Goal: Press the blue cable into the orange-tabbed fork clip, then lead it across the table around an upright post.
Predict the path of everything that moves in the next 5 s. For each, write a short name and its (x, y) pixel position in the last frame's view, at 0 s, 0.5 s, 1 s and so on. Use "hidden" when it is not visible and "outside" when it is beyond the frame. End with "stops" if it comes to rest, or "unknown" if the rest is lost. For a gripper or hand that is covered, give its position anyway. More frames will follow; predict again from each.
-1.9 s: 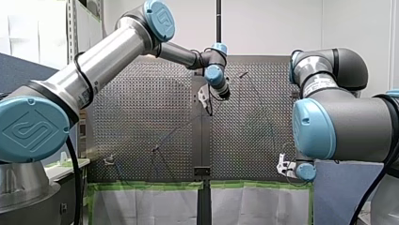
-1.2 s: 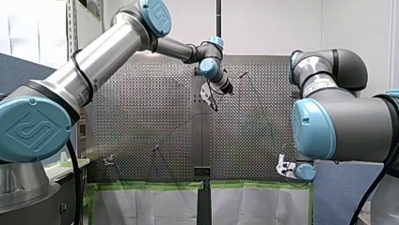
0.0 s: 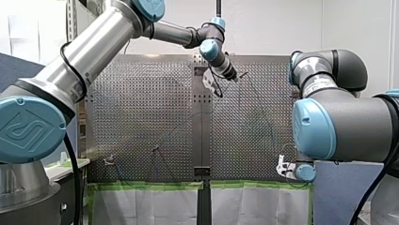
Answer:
robot's left gripper: (233, 77) (234, 61) (237, 61) (238, 62) (238, 65) (232, 66) (227, 66) (227, 66) (227, 66) (226, 57) (223, 45)

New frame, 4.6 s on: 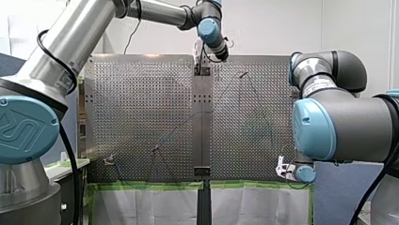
robot's left gripper: (225, 55) (223, 42) (216, 28) (208, 25) (208, 53) (204, 65) (199, 76) (195, 85) (188, 94) (176, 109) (166, 126)

